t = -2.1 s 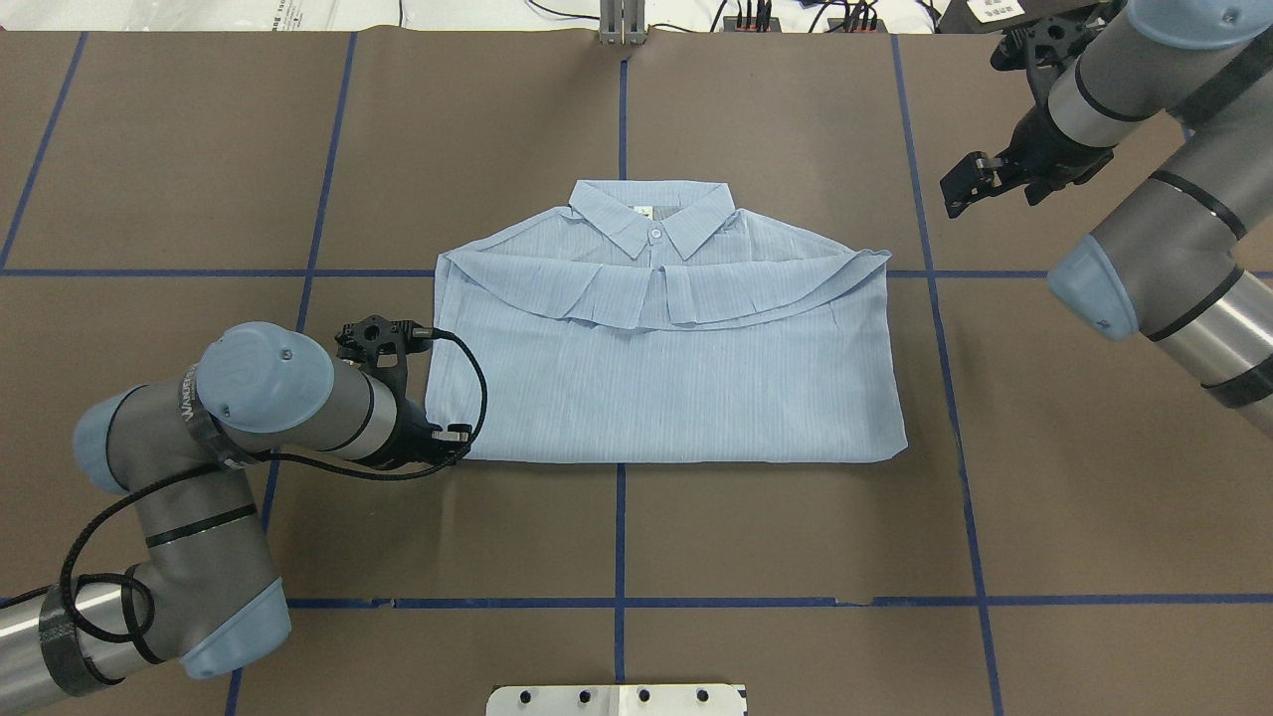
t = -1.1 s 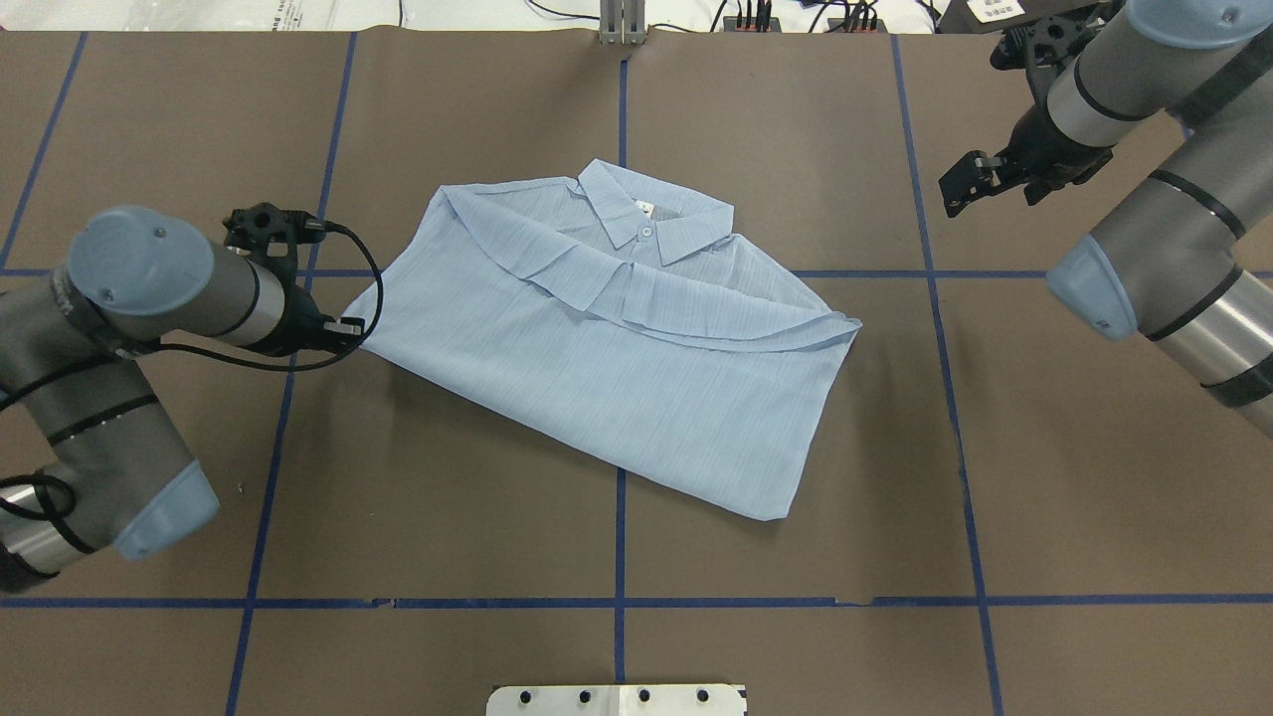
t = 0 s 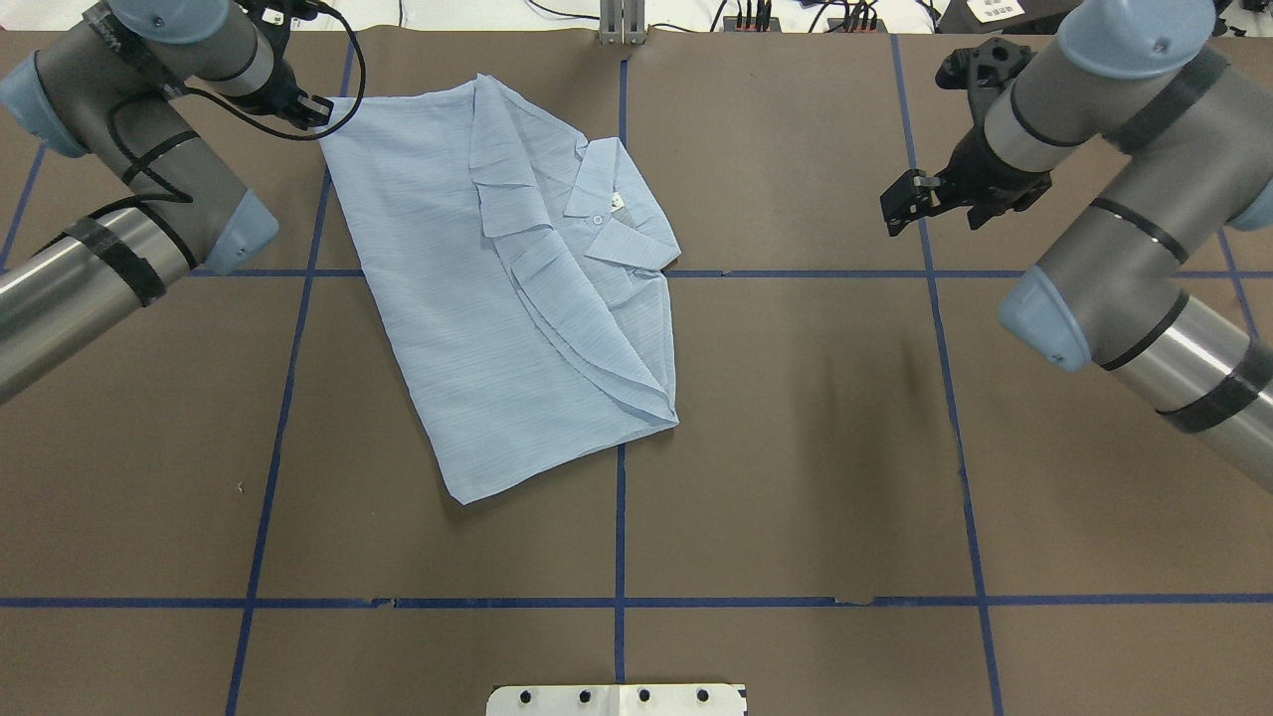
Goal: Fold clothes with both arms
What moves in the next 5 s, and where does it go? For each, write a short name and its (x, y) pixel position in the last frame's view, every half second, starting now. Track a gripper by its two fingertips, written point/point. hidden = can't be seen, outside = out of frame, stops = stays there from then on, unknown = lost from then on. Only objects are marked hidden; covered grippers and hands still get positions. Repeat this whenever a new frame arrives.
light blue collared shirt: (505, 286) (505, 286) (505, 286) (505, 286) (505, 286) (505, 286) (536, 303) (587, 331) (617, 341) stops
robot's left gripper: (304, 124)/(306, 125) (260, 140)/(308, 156) (242, 152)/(309, 165) (248, 157)/(314, 168) (249, 159)/(316, 170) (250, 160)/(317, 171) (251, 161)/(318, 172) (253, 163)/(320, 174) (256, 169)/(322, 181) (254, 176)/(319, 187) (252, 179)/(318, 191)
robot's right gripper: (892, 227)/(967, 221) (748, 237)/(822, 246) (637, 227)/(700, 250) (627, 241)/(681, 267) (630, 251)/(677, 272) (644, 256)/(649, 258) (688, 297)/(690, 298) (752, 357)/(754, 358) (778, 335)/(798, 340) (748, 309)/(823, 313) (664, 385)/(742, 369)

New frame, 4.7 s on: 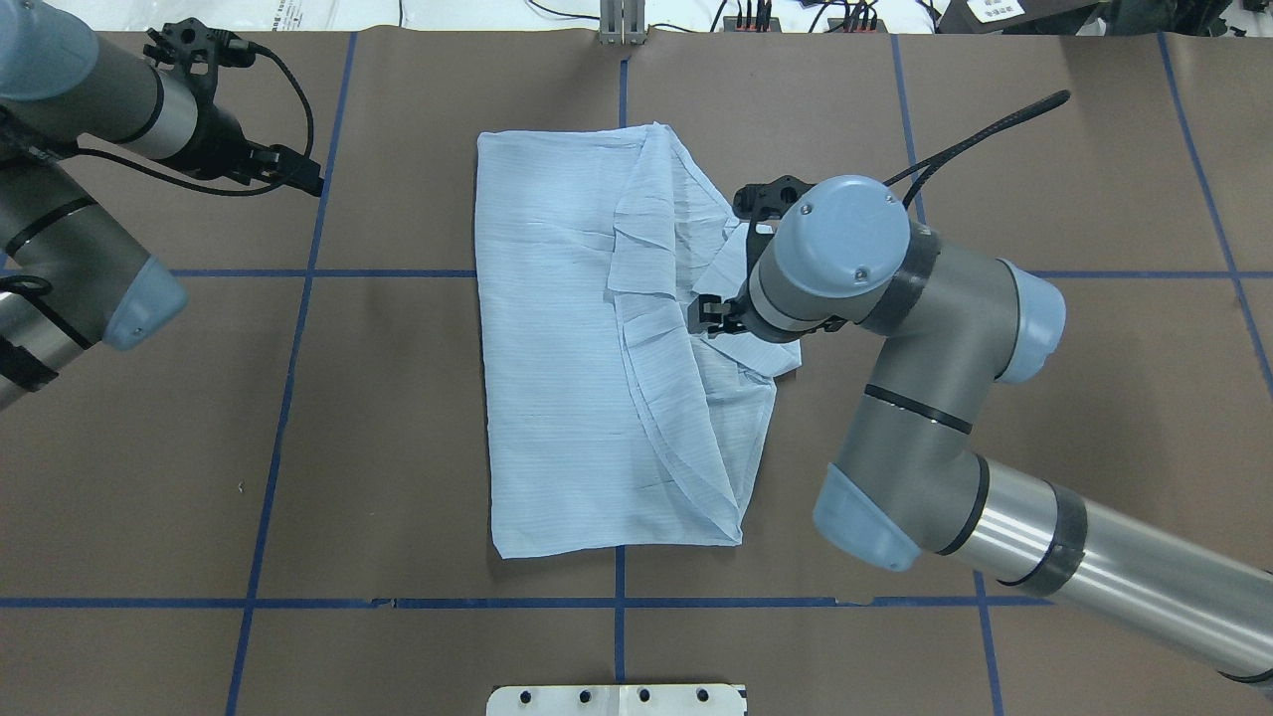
robot's right gripper: (711, 332)/(788, 330) (658, 418)/(732, 392) (680, 462)/(746, 421) (677, 496)/(739, 450) (682, 502)/(737, 456) (694, 502)/(744, 458) (729, 479)/(778, 434) (832, 472)/(891, 420) (794, 458)/(863, 415) (669, 413)/(736, 378) (632, 378)/(695, 344)

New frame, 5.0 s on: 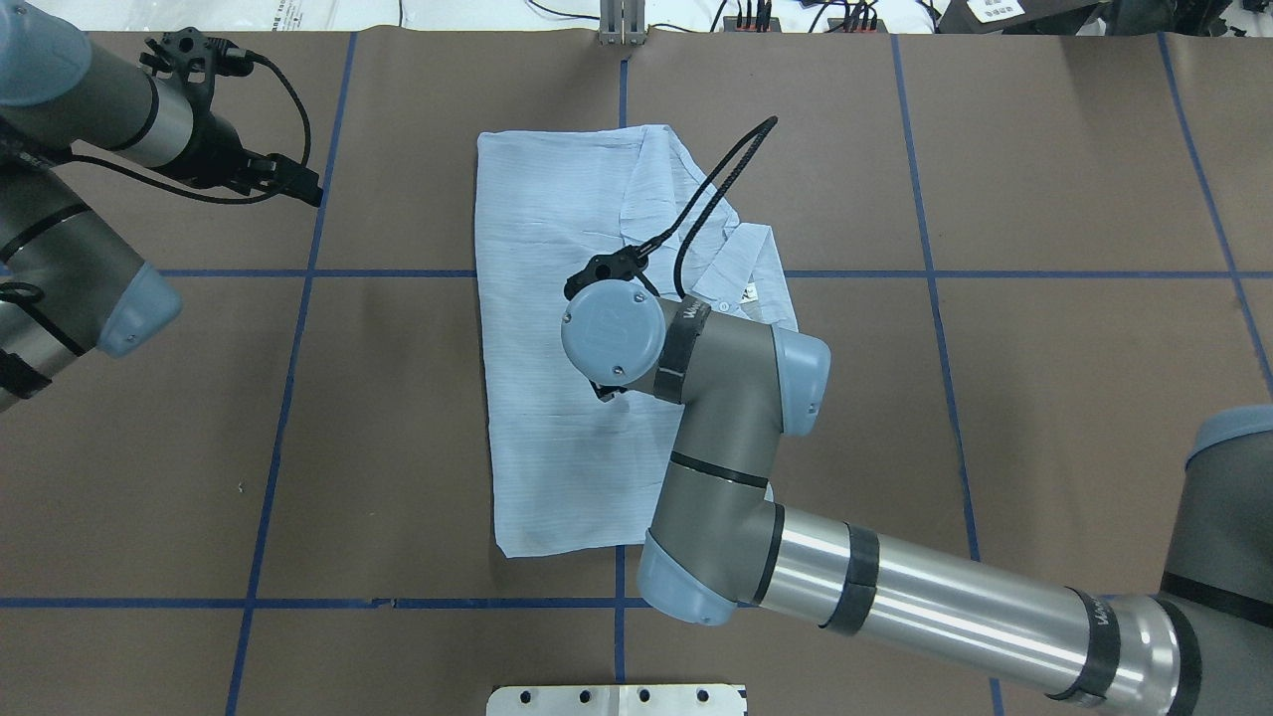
robot's right gripper: (632, 380)/(696, 346) (637, 356)/(697, 319) (645, 353)/(705, 316) (650, 352)/(709, 315) (693, 321)/(751, 281) (763, 297)/(820, 252) (686, 298)/(748, 262) (638, 332)/(701, 299) (643, 343)/(703, 308) (654, 338)/(713, 302) (697, 311)/(756, 273)

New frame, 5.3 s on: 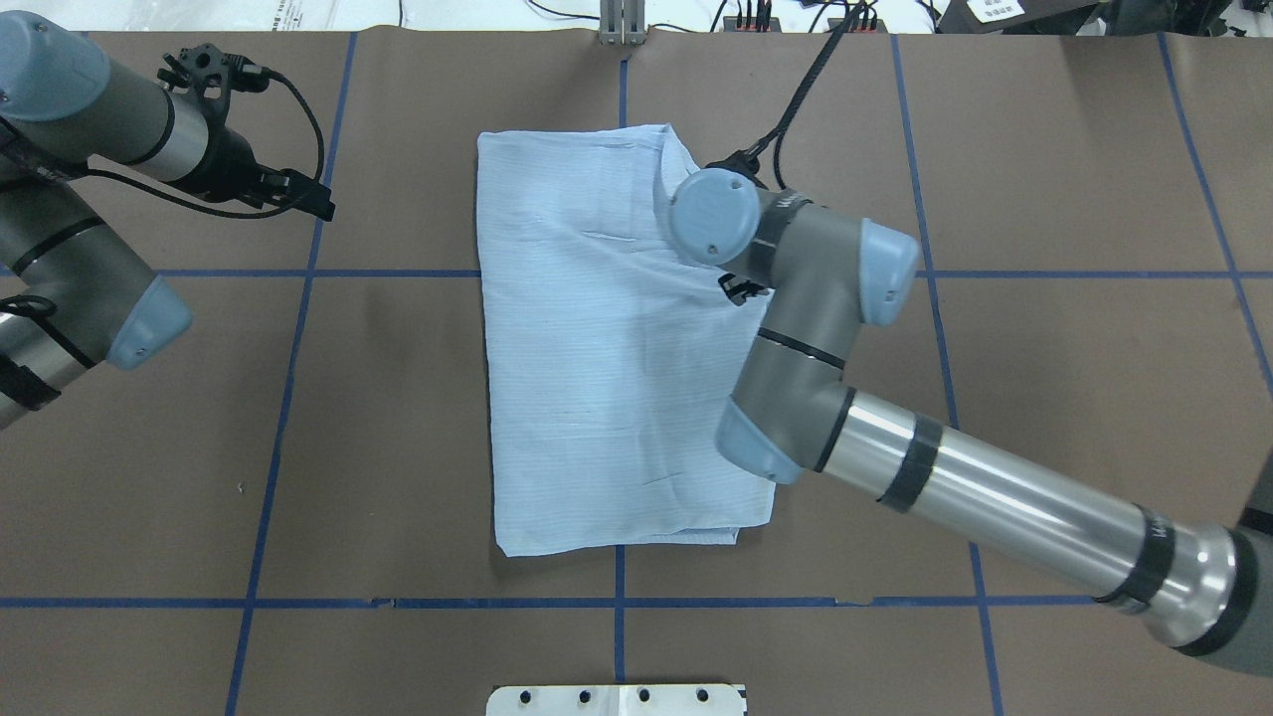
robot's left gripper: (266, 201)/(330, 213) (267, 201)/(331, 213) (309, 255)/(371, 261) (389, 404)/(457, 398) (451, 503)/(522, 489) (476, 535)/(542, 523) (481, 538)/(537, 528) (492, 537)/(536, 529) (506, 534)/(528, 530) (518, 532)/(518, 532) (519, 532)/(520, 532)
robot's right gripper: (767, 289)/(826, 248) (850, 281)/(914, 241) (798, 286)/(869, 272) (805, 346)/(879, 354) (801, 371)/(877, 382) (801, 374)/(876, 385) (799, 378)/(874, 389) (797, 382)/(873, 393) (794, 388)/(869, 399) (761, 425)/(834, 453) (728, 486)/(788, 536)

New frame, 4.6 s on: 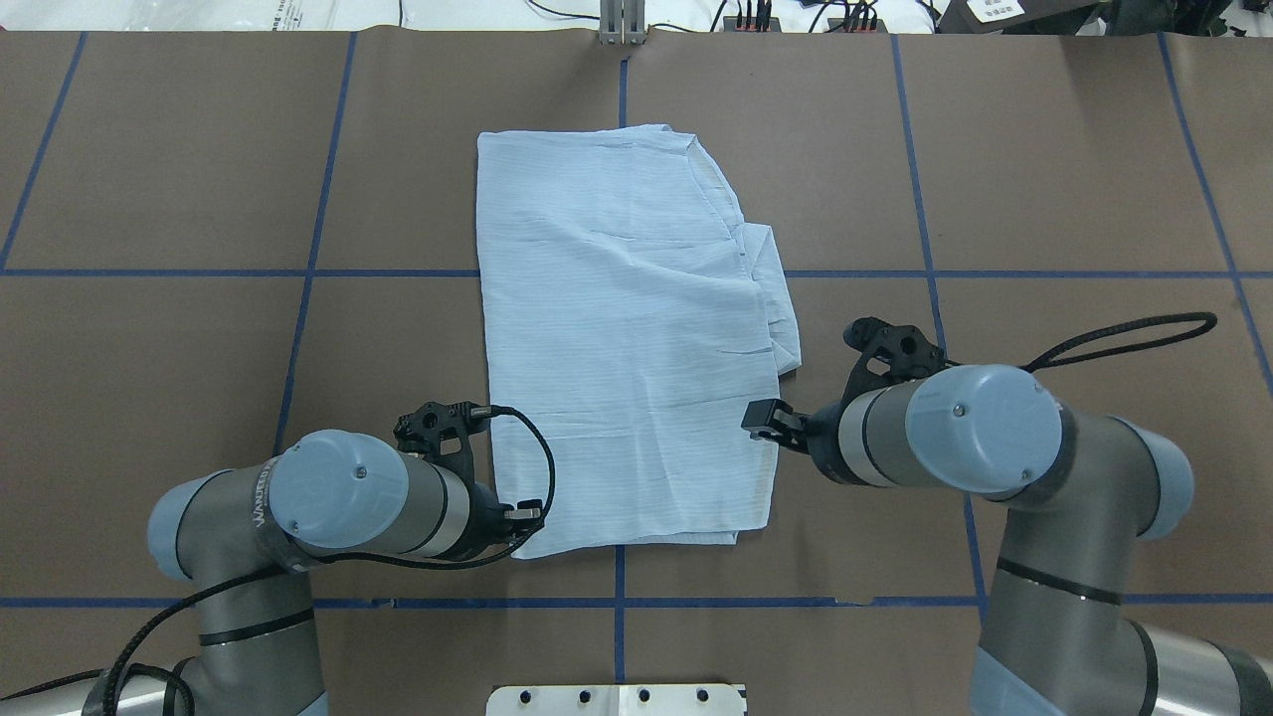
light blue collared shirt: (627, 340) (627, 340) (627, 340) (627, 340) (627, 340) (627, 340) (625, 347) (626, 389) (630, 422) (627, 392) (621, 366)
robot's left gripper: (518, 532)/(519, 532) (519, 532)/(520, 532) (521, 532)/(522, 532) (523, 532)/(524, 532) (524, 532)/(524, 532) (524, 532)/(525, 532) (529, 540)/(530, 540) (530, 569)/(530, 569) (509, 574)/(510, 574) (500, 478)/(501, 478) (495, 379)/(495, 379)
robot's right gripper: (757, 432)/(829, 463) (724, 490)/(782, 542) (694, 489)/(741, 547) (681, 485)/(723, 542) (678, 488)/(712, 539) (686, 507)/(687, 508) (680, 498)/(681, 499) (690, 536)/(691, 538) (701, 557)/(702, 559) (675, 467)/(676, 469) (645, 325)/(647, 326)

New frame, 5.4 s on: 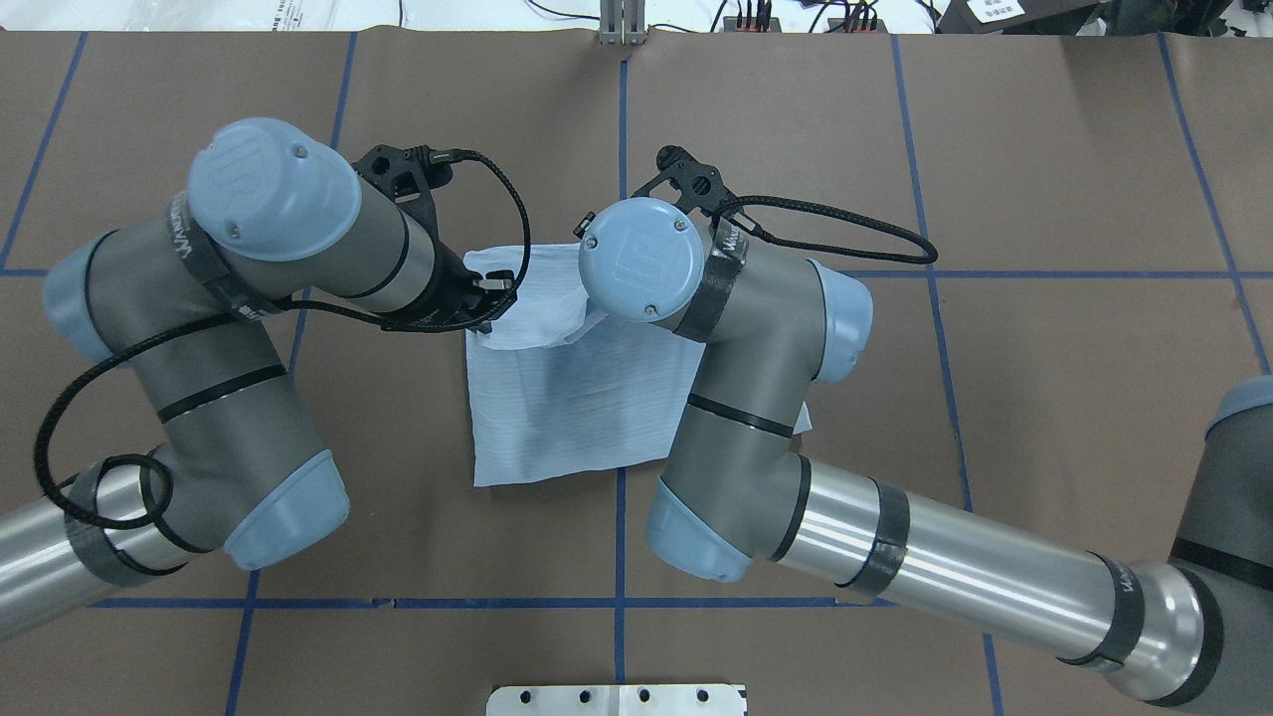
light blue collared shirt: (617, 362) (617, 357) (615, 349) (613, 341) (612, 337) (608, 331) stops
robot's left gripper: (485, 324)/(486, 324) (483, 295)/(484, 294) (486, 269)/(487, 269) (481, 261)/(482, 261) (482, 248)/(483, 248) (481, 221)/(484, 221) (446, 227)/(506, 220) (473, 280)/(540, 277) (473, 244)/(540, 241) (438, 188)/(507, 185) (365, 184)/(436, 189)
robot's right gripper: (629, 267)/(630, 269) (620, 260)/(621, 260) (626, 266)/(627, 266) (632, 272)/(633, 273) (613, 250)/(648, 270) (627, 231)/(641, 239) (639, 188)/(697, 208) (671, 186)/(742, 201) (673, 188)/(744, 202) (685, 179)/(756, 191) (828, 176)/(899, 174)

